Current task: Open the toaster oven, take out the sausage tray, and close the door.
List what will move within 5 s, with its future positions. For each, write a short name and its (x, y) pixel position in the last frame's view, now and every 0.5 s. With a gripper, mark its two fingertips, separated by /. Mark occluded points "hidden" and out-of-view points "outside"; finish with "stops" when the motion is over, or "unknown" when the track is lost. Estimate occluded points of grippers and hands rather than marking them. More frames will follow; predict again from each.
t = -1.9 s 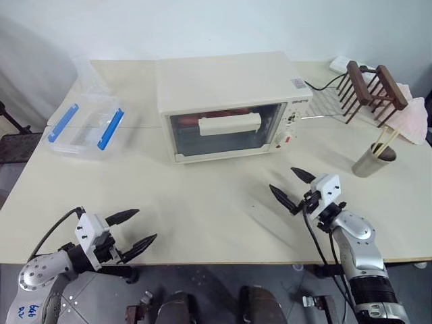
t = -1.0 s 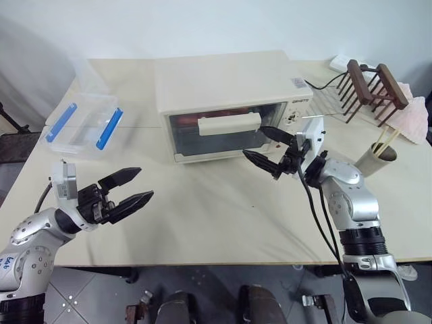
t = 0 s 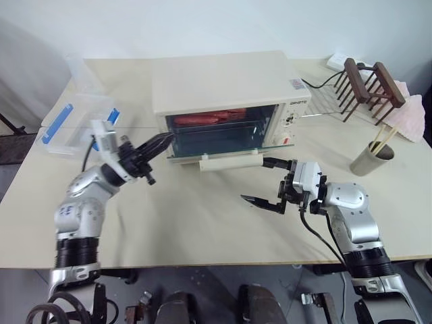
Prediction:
glass oven door with white handle: (229, 153) (236, 165) (229, 183) (227, 184) (224, 184) (224, 185) (223, 185) (222, 184) (223, 183) (226, 181) (227, 181)
metal baking tray: (215, 109) (222, 110) (218, 110) (214, 110) (211, 110) (210, 111) (209, 112) (211, 120) (215, 132) (226, 145) (232, 156)
red sausage: (196, 119) (204, 119) (200, 119) (196, 119) (193, 120) (192, 120) (191, 122) (193, 132) (195, 147) (205, 162) (214, 174)
red sausage: (207, 115) (215, 115) (211, 115) (207, 115) (204, 115) (204, 116) (203, 117) (205, 126) (208, 141) (219, 155) (227, 166)
red sausage: (225, 111) (233, 111) (229, 111) (225, 111) (222, 112) (222, 112) (221, 113) (225, 122) (229, 136) (239, 150) (246, 159)
left gripper: (172, 133)/(174, 136) (194, 150)/(195, 153) (194, 173)/(197, 178) (179, 166)/(192, 182) (171, 158)/(187, 176) (170, 149)/(187, 168) (168, 140)/(187, 160) (168, 135)/(186, 155) (168, 133)/(185, 151) (169, 132)/(185, 149) (175, 149)/(185, 157)
right gripper: (255, 161)/(240, 196) (282, 164)/(266, 195) (313, 139)/(292, 165) (248, 114)/(248, 124) (226, 113)/(229, 118) (225, 117)/(227, 121) (224, 121)/(224, 124) (226, 132)/(227, 135) (229, 149)/(230, 152) (240, 163)/(242, 166) (250, 172)/(251, 175)

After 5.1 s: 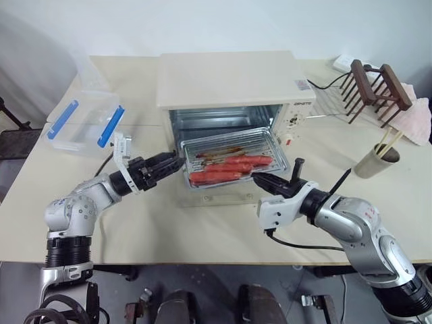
glass oven door with white handle: (227, 181) (227, 181) (226, 181) (225, 182) (225, 182) (225, 182) (225, 182) (227, 172) (223, 133) (226, 132) (229, 131)
metal baking tray: (234, 158) (228, 161) (223, 164) (203, 171) (162, 185) (121, 200) (91, 179) (96, 176) (101, 173) (140, 185) (178, 197)
red sausage: (215, 177) (212, 182) (208, 186) (191, 194) (156, 210) (120, 227) (101, 203) (105, 194) (110, 195) (137, 207) (164, 218)
red sausage: (228, 168) (224, 172) (220, 175) (202, 181) (165, 194) (128, 208) (102, 184) (107, 178) (111, 178) (144, 192) (176, 206)
red sausage: (248, 161) (244, 162) (240, 164) (220, 167) (180, 176) (140, 186) (106, 162) (111, 160) (118, 159) (157, 174) (197, 189)
left gripper: (176, 153)/(185, 159) (184, 158)/(188, 163) (192, 162)/(192, 167) (179, 171)/(177, 176) (139, 191)/(139, 196) (99, 211)/(101, 215) (76, 196)/(79, 200) (81, 192)/(84, 196) (86, 188)/(88, 192) (120, 192)/(121, 197) (154, 196)/(153, 201)
right gripper: (252, 173)/(253, 176) (249, 174)/(250, 177) (247, 174)/(247, 178) (257, 168)/(256, 180) (269, 174)/(269, 181) (280, 180)/(281, 183) (273, 186)/(273, 188) (267, 187)/(267, 189) (271, 151)/(271, 153) (287, 178)/(287, 180) (302, 205)/(302, 207)

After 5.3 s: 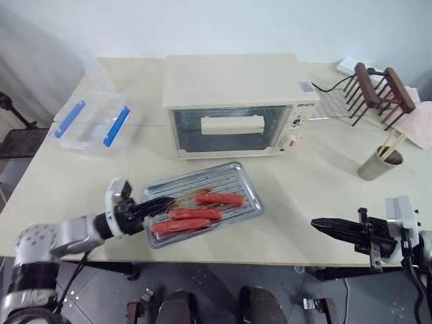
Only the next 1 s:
glass oven door with white handle: (230, 130) (244, 132) (244, 132)
metal baking tray: (202, 204) (237, 206) (240, 208)
red sausage: (180, 225) (218, 222) (223, 225)
red sausage: (196, 214) (230, 216) (235, 220)
red sausage: (220, 198) (252, 212) (256, 218)
left gripper: (175, 198)/(173, 203) (213, 196)/(209, 200) (220, 196)/(216, 199)
right gripper: (311, 221)/(311, 223) (323, 216)/(316, 244) (323, 213)/(313, 251)

